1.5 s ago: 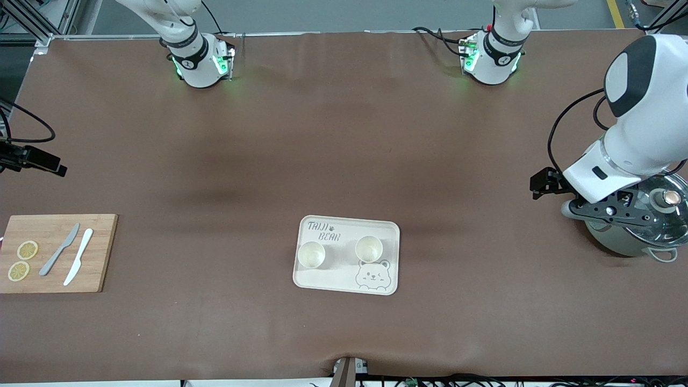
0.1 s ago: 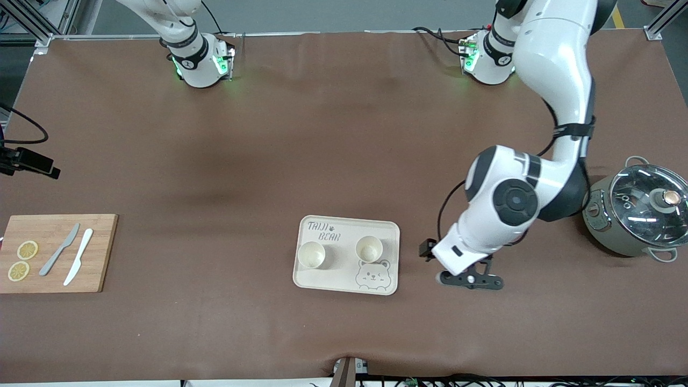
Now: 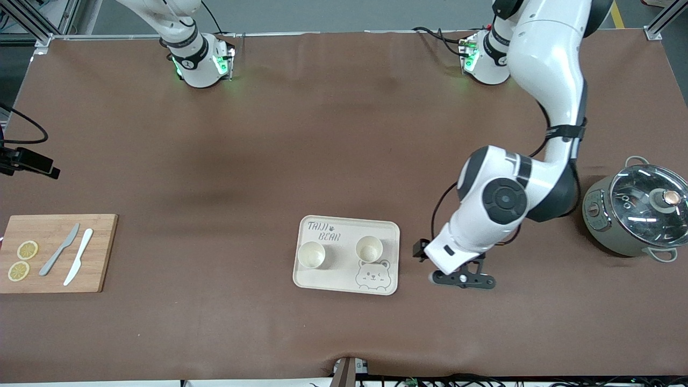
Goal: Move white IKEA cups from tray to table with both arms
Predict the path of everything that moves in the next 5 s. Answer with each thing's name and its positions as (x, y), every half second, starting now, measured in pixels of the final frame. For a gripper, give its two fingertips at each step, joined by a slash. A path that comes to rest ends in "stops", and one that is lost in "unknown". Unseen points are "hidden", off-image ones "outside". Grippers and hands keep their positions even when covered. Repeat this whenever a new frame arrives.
white cup: (369, 248) (369, 248) (369, 248) (369, 248) (369, 248) (370, 248) (384, 248) (406, 247) (428, 246) (451, 235) (467, 230)
robot's left gripper: (421, 258)/(456, 262) (386, 255)/(418, 258) (370, 249)/(401, 251) (371, 252)/(402, 253) (366, 255)/(396, 255) (373, 257)/(391, 257) (380, 258)/(383, 258) (389, 259)/(392, 259) (438, 247)/(440, 247) (462, 239)/(464, 239) (477, 235)/(478, 236)
robot's right gripper: (16, 172)/(57, 175) (17, 172)/(58, 175) (19, 174)/(61, 177) (22, 175)/(64, 177) (22, 175)/(64, 177) (26, 175)/(67, 177) (88, 189)/(126, 197) (164, 225)/(196, 237) (242, 235)/(272, 247) (267, 241)/(298, 251) (284, 244)/(313, 252)

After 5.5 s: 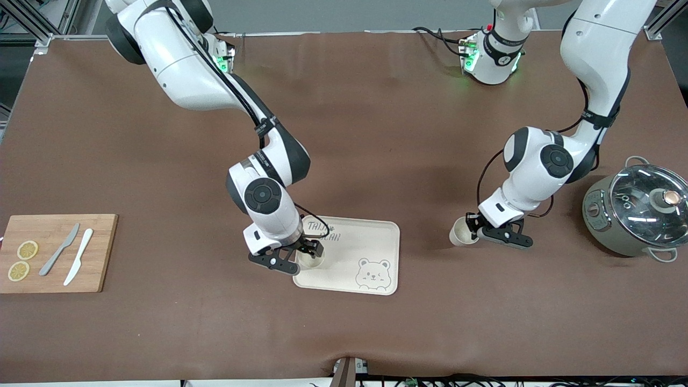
white cup: (310, 256) (310, 256) (310, 256) (311, 256) (309, 258) (303, 260) (245, 249) (146, 234) (139, 243) (157, 249) (165, 255)
robot's left gripper: (473, 237)/(475, 238) (472, 237)/(474, 238) (473, 237)/(475, 238) (473, 239)/(475, 239) (466, 237)/(482, 242) (467, 235)/(497, 243) (476, 233)/(506, 241) (492, 236)/(527, 244) (511, 228)/(549, 234) (527, 221)/(568, 226) (536, 212)/(580, 217)
robot's right gripper: (285, 246)/(313, 255) (286, 249)/(314, 257) (288, 252)/(316, 259) (290, 253)/(313, 260) (300, 258)/(302, 259) (297, 261)/(298, 262) (253, 250)/(254, 250) (127, 232)/(129, 232) (128, 246)/(129, 246) (147, 254)/(148, 254) (156, 259)/(157, 259)

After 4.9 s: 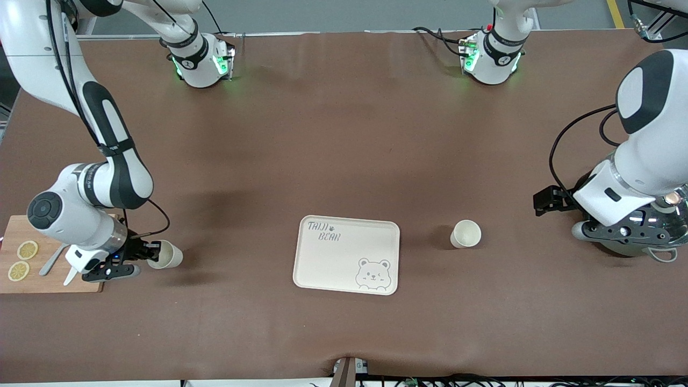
robot's right gripper: (155, 259)/(156, 259) (159, 262)/(160, 262) (161, 263)/(162, 263) (151, 264)/(166, 262) (109, 260)/(141, 256) (71, 248)/(107, 243) (71, 246)/(107, 242) (78, 246)/(104, 243) (92, 245)/(93, 245) stops

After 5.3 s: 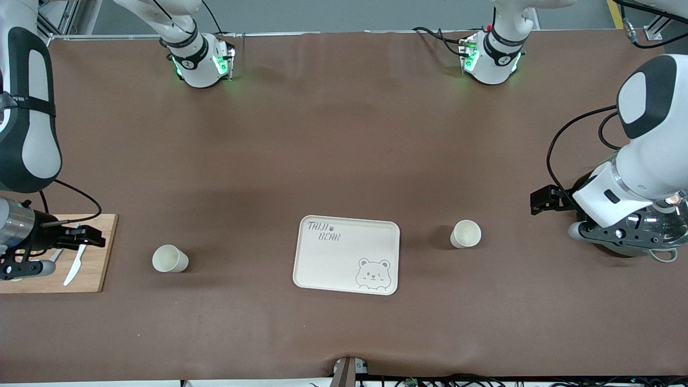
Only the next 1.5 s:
robot's right gripper: (79, 246)/(103, 243) (47, 217)/(86, 213) (47, 183)/(87, 180) (60, 170)/(99, 170)

